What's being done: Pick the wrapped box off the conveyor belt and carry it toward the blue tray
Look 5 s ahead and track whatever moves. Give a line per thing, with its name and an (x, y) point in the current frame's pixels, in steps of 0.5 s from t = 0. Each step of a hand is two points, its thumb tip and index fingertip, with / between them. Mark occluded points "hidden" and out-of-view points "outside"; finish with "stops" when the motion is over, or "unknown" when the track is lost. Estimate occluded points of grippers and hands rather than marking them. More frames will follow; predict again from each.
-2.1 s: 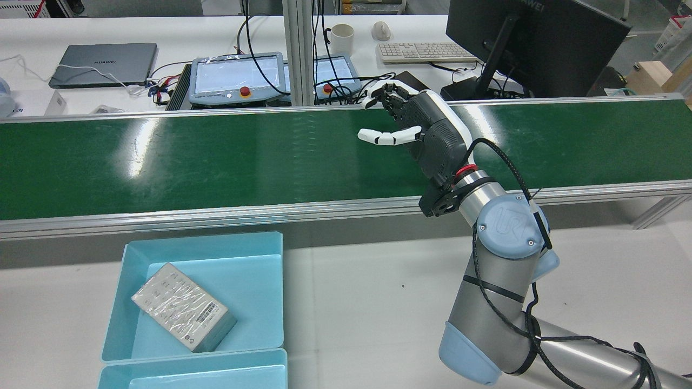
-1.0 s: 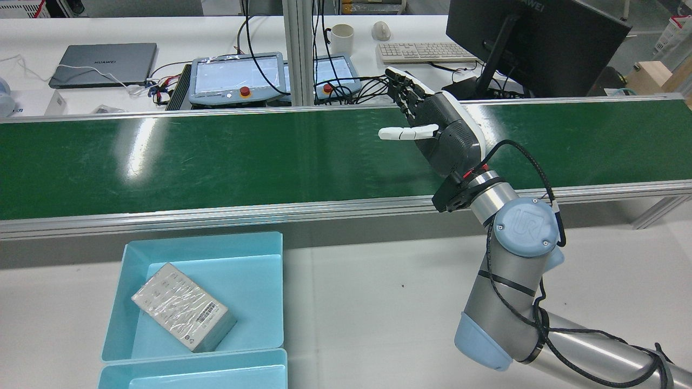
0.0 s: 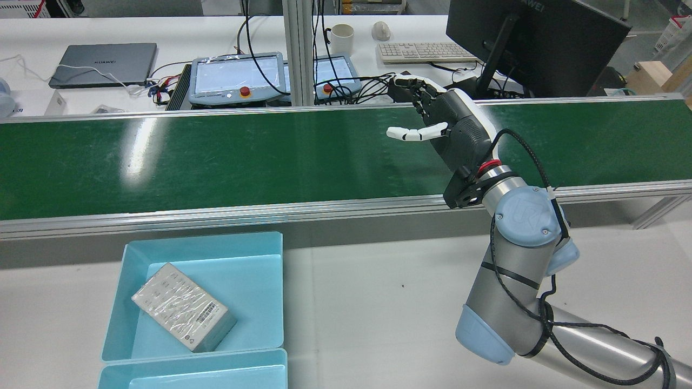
plastic-wrapped white box: hidden (3, 152) (12, 143) (23, 135) (36, 132) (56, 130) (82, 129) (117, 127) (145, 126) (171, 125) (202, 124)

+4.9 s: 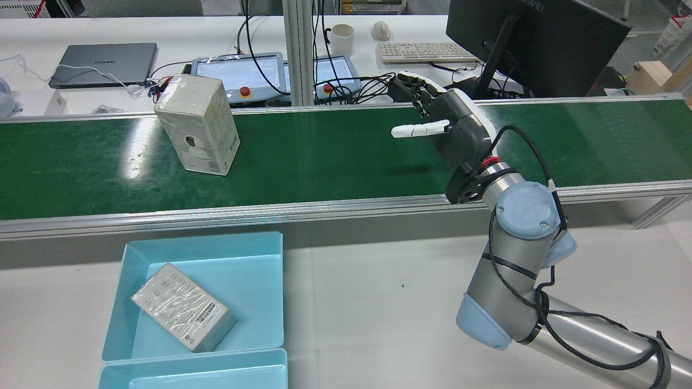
plastic-wrapped white box: (198, 124) (224, 123) (262, 121) (282, 121) (307, 120) (338, 119) (357, 120) (367, 121) (354, 115) (281, 110) (199, 174)
five-fingered robot hand: (393, 132)/(391, 76) (401, 129)/(408, 68) (381, 137)/(384, 80) (370, 143)/(375, 85) (366, 143)/(373, 83) (365, 139)/(373, 83) (359, 137)/(369, 89) (356, 136)/(368, 92) (358, 103)/(364, 79) (282, 73)/(286, 58) (188, 140)/(198, 110)

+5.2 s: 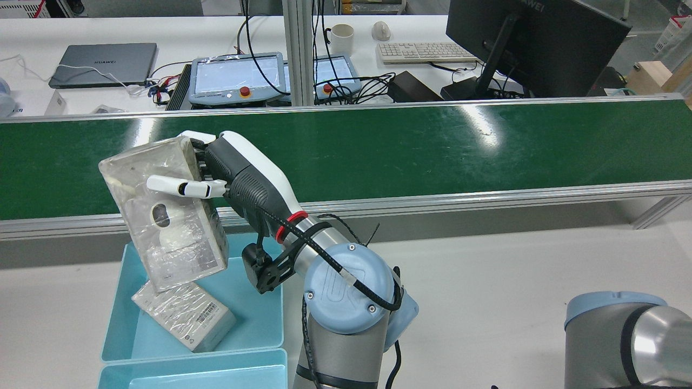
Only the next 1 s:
plastic-wrapped white box: (164, 213) (158, 221) (139, 230)
five-fingered robot hand: (148, 183)/(162, 144) (152, 241)/(140, 159) (122, 250)/(116, 150)

